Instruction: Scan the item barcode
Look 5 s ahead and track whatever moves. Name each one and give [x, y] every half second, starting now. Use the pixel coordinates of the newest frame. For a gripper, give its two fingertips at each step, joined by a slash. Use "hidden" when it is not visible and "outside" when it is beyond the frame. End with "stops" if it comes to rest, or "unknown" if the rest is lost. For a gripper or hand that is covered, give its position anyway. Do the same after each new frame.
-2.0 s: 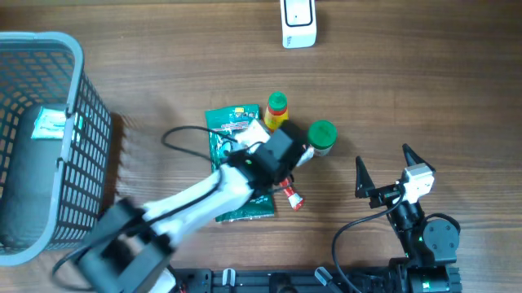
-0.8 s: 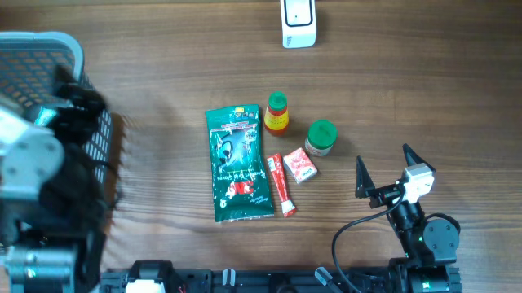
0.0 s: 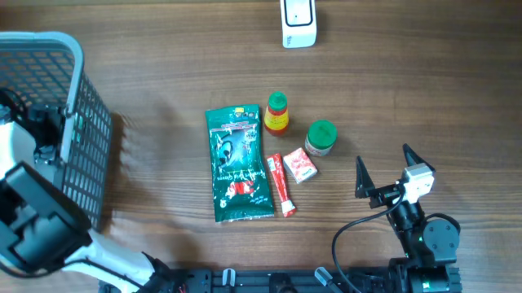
light teal wipes packet: [57, 124] [49, 123] [35, 123] [135, 142] [206, 149] [262, 155] stops
robot's left gripper: [59, 150]/[66, 116] [63, 126]/[64, 125] outside [132, 147]/[132, 146] [233, 145]/[234, 145] [247, 159]/[271, 138] [169, 121]/[214, 113] [100, 203]/[154, 199] stops
robot's right gripper: [359, 157]/[402, 146] [359, 157]/[402, 146] [359, 157]/[402, 146] [359, 157]/[402, 146] [359, 157]/[402, 146] [356, 158]/[398, 146] [356, 158]/[398, 146] [356, 158]/[398, 146] [360, 155]/[387, 151] [348, 167]/[354, 164] [321, 167]/[354, 170]

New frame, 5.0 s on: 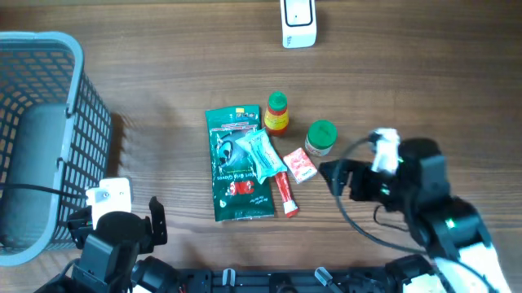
small red and white packet: [300, 165] [300, 165] [300, 165] [301, 165] [296, 147] [285, 204] [289, 195] [304, 98] [302, 61] [301, 25] [300, 3]
robot's right gripper: [321, 167]/[354, 170] [292, 173]/[319, 166] [290, 169]/[309, 186] [304, 175]/[305, 175] [306, 156]/[307, 156] [286, 215]/[286, 214] [283, 184]/[284, 183] [314, 91]/[314, 91] [305, 60]/[305, 61] [294, 14]/[294, 15] [292, 3]/[292, 4]

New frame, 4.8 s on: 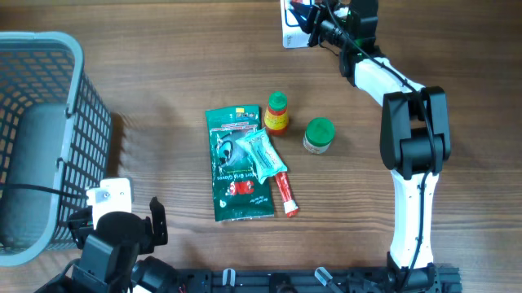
robot's right gripper: [291, 6]/[290, 7] outside outside outside [520, 88]/[520, 133] [352, 85]/[363, 125] [314, 107]/[323, 143] [311, 109]/[319, 141] [317, 109]/[333, 142] [314, 123]/[326, 155] [316, 134]/[340, 148]

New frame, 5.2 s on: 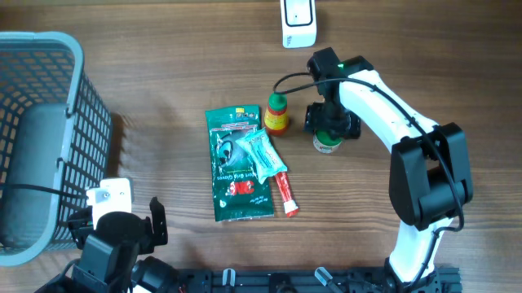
small jar with green lid: [328, 136] [329, 135] [328, 135] [325, 130] [325, 129] [325, 129] [325, 129] [329, 142] [312, 167] [313, 123] [314, 80]
robot's right gripper: [314, 134]/[344, 137] [323, 97]/[357, 123] [315, 120]/[330, 153] [313, 126]/[332, 143] [305, 118]/[343, 124] [312, 113]/[346, 126] [311, 123]/[338, 137] [317, 140]/[340, 151] [295, 166]/[319, 181] [275, 173]/[302, 185] [316, 87]/[344, 100]

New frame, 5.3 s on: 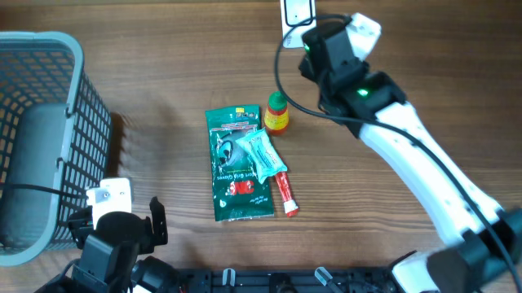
small jar with green lid: [314, 54] hidden hidden hidden hidden [520, 160] stops
red sauce bottle with yellow label and green cap: [277, 114] [277, 114] [277, 114] [277, 114] [277, 114] [277, 114] [277, 114] [277, 114] [277, 114] [281, 116] [291, 119]
robot's right gripper: [316, 45]/[344, 59] outside/[318, 1] outside [520, 22]/outside outside outside outside [421, 26]/[440, 66] [260, 85]/[299, 92] [273, 106]/[289, 107] [298, 117]/[317, 105]

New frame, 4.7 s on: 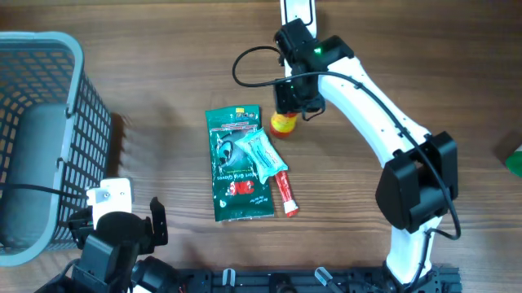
red sauce bottle with yellow label and green cap: [285, 118] [295, 120] [303, 121] [303, 121] [308, 130] [318, 136] [323, 136] [320, 135] [315, 134] [319, 133] [322, 132]
robot's right gripper: [281, 108]/[298, 107] [297, 117]/[321, 98] [304, 65]/[341, 93] [303, 92]/[319, 126] [299, 108]/[312, 118] [317, 123]/[341, 120] [321, 90]/[359, 115] [315, 125]/[326, 144] [317, 133]/[335, 130] [309, 114]/[350, 109] [345, 81]/[374, 109]

